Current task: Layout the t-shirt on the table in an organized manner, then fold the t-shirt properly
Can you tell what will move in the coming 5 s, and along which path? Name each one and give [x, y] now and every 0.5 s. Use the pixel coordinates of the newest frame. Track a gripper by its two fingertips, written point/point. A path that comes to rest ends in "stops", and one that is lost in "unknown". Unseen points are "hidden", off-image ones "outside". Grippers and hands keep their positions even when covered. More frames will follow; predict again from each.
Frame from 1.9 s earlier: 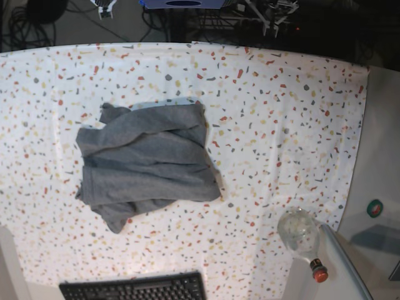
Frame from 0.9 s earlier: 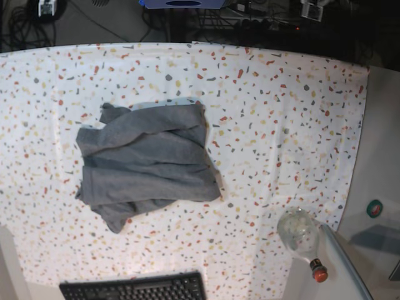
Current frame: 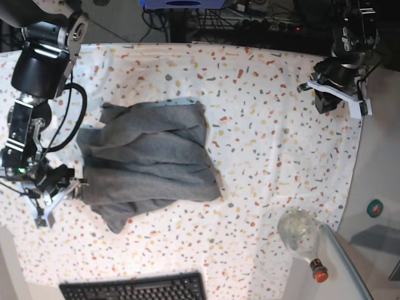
grey t-shirt: [145, 161] [144, 162] [144, 162] [117, 154] [90, 147] [74, 142] [79, 142] [114, 142] [114, 141] stops
robot's left gripper: [324, 108]/[319, 110] [326, 113]/[320, 115] [326, 107]/[321, 109] [327, 113]/[322, 115] [329, 114]/[324, 115] [339, 106]/[311, 116] [330, 103]/[323, 106] [338, 107]/[338, 107] [338, 107]/[338, 107] [337, 103]/[337, 103] [335, 102]/[335, 102]
robot's right gripper: [71, 199]/[57, 197] [100, 204]/[74, 204] [88, 193]/[87, 193] [9, 194]/[8, 194] outside outside [93, 190]/[93, 190] [150, 161]/[150, 161] [184, 181]/[154, 189] [176, 167]/[152, 184] [174, 186]/[169, 189]

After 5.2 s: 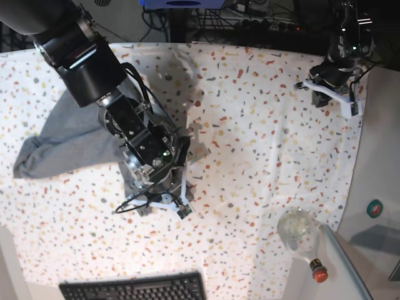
grey t-shirt: [112, 139] [111, 137] [114, 143] [197, 159] [186, 165] [178, 165] [169, 165] [164, 165] [161, 163] [159, 161] [168, 160]
robot's left gripper: [317, 104]/[317, 104] [166, 150]/[166, 150] [130, 125]/[130, 125] [239, 179]/[239, 179] [269, 164]/[269, 164] [329, 130]/[329, 130] [322, 117]/[295, 118] [270, 93]/[245, 84] [243, 74]/[221, 61] [268, 86]/[237, 76] [266, 118]/[264, 118]
robot's right gripper: [166, 199]/[165, 200] [151, 236]/[149, 237] [113, 255]/[112, 256] [85, 247]/[84, 248] [42, 230]/[40, 231] [72, 199]/[45, 190] [44, 158]/[32, 140] [59, 153]/[54, 147] [49, 151]/[49, 150] [52, 151]/[51, 150] [45, 148]/[44, 147]

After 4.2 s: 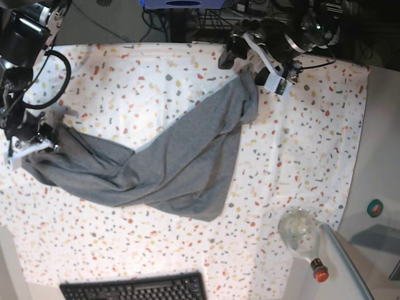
grey t-shirt: [159, 161] [159, 161] [174, 160] [150, 180] [148, 176] [152, 167] [156, 157] stops
robot's left gripper: [254, 80]/[223, 65] [247, 90]/[219, 80] [307, 173]/[306, 172] [305, 239]/[303, 239] [297, 218]/[296, 218] [274, 203]/[273, 203] [278, 202]/[260, 204] [293, 154]/[265, 157] [270, 165]/[245, 169] [258, 162]/[258, 162] [261, 154]/[261, 154]
robot's right gripper: [52, 151]/[51, 150] [52, 151]/[51, 151] [26, 175]/[25, 174] outside outside [24, 189]/[23, 189] [37, 183]/[21, 179] [22, 153]/[5, 148] [29, 144]/[13, 138] [22, 141]/[7, 130] [45, 143]/[29, 136]

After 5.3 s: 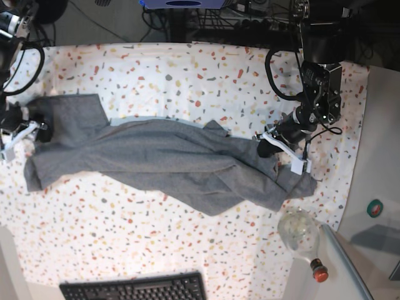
grey t-shirt: [159, 157] [165, 154] [148, 171] [120, 234] [112, 246] [124, 205] [133, 187] [138, 179] [141, 174] [139, 173] [135, 170]
robot's left gripper: [261, 154]/[261, 154] [272, 147]/[271, 147] [272, 207]/[271, 207] outside outside [245, 153]/[244, 153] [248, 121]/[248, 120] [274, 131]/[274, 131] [277, 130]/[276, 130] [278, 131]/[277, 131] [273, 148]/[272, 148]
robot's right gripper: [50, 137]/[36, 134] [42, 126]/[42, 126] [4, 182]/[4, 182] outside outside [9, 121]/[9, 121] [17, 104]/[17, 104] [30, 100]/[13, 99] [29, 139]/[17, 132] [35, 138]/[30, 136] [6, 127]/[6, 126]

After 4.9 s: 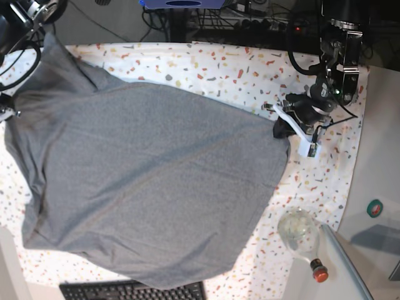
grey t-shirt: [136, 171] [132, 166] [134, 161] [147, 232] [118, 278] [115, 208] [120, 163] [123, 159] stops
robot's left gripper: [276, 135]/[275, 135] [275, 123]/[274, 123] [273, 104]/[272, 104] [283, 268]/[283, 268] outside [261, 197]/[261, 197] [261, 116]/[261, 116] stops
robot's right gripper: [10, 119]/[9, 119] outside [5, 115]/[4, 115] outside outside outside outside [4, 122]/[4, 122] outside [31, 80]/[12, 76] [41, 75]/[22, 72]

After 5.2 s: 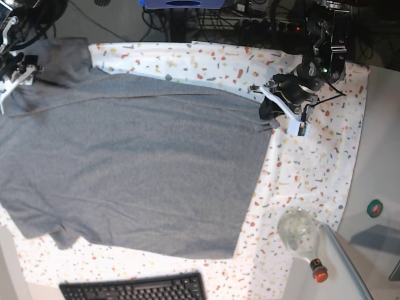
grey t-shirt: [122, 156] [121, 155] [120, 151] [124, 146] [124, 144] [124, 143] [125, 143] [124, 152] [130, 170] [134, 191] [134, 204]
robot's left gripper: [263, 116]/[262, 116] [264, 117]/[263, 116] [265, 121]/[264, 121] [265, 99]/[264, 99] [276, 94]/[275, 94] [275, 99]/[275, 98] [282, 120]/[282, 120] [272, 115]/[272, 115] [249, 113]/[249, 113] [250, 155]/[250, 155] [211, 204]/[211, 203]
robot's right gripper: [31, 82]/[11, 79] [31, 71]/[13, 67] [17, 51]/[17, 51] [5, 62]/[4, 62] outside outside [7, 41]/[7, 40] [6, 74]/[5, 74] [14, 121]/[14, 121] [43, 191]/[42, 190] outside

